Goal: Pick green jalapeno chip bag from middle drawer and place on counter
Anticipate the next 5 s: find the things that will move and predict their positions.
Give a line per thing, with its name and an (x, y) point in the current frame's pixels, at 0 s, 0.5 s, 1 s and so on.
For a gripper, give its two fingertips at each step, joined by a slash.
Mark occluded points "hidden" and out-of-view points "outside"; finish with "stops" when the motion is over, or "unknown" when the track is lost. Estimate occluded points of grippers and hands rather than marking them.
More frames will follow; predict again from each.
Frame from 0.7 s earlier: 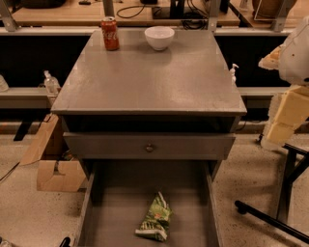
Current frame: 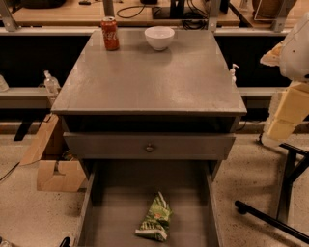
green jalapeno chip bag: (155, 220) (155, 220) (155, 220) (155, 220) (155, 220) (155, 220) (155, 220) (154, 220) (153, 220) (153, 221) (155, 210)
robot gripper: (268, 144)/(261, 61) (237, 181)/(237, 107) (205, 219)/(213, 153) (185, 221)/(198, 163) (174, 228)/(185, 171) (165, 231)/(175, 179) (155, 234)/(165, 187) (150, 230)/(160, 194) (149, 228)/(157, 200) (149, 228)/(156, 204) (151, 215)/(158, 192)

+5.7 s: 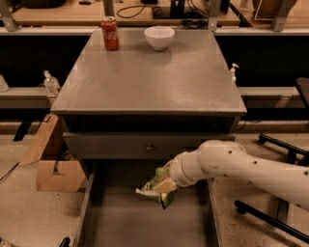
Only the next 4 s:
green jalapeno chip bag: (159, 187) (166, 159) (168, 130) (163, 91) (158, 68) (166, 66) (174, 63) (173, 63) (174, 81)
robot gripper: (154, 189)/(162, 169) (158, 161)/(167, 141) (158, 130)/(168, 110) (153, 91)/(164, 72) (150, 68)/(160, 51) (158, 64)/(169, 48) (167, 61)/(179, 46) (165, 61)/(183, 38) (159, 73)/(198, 21)

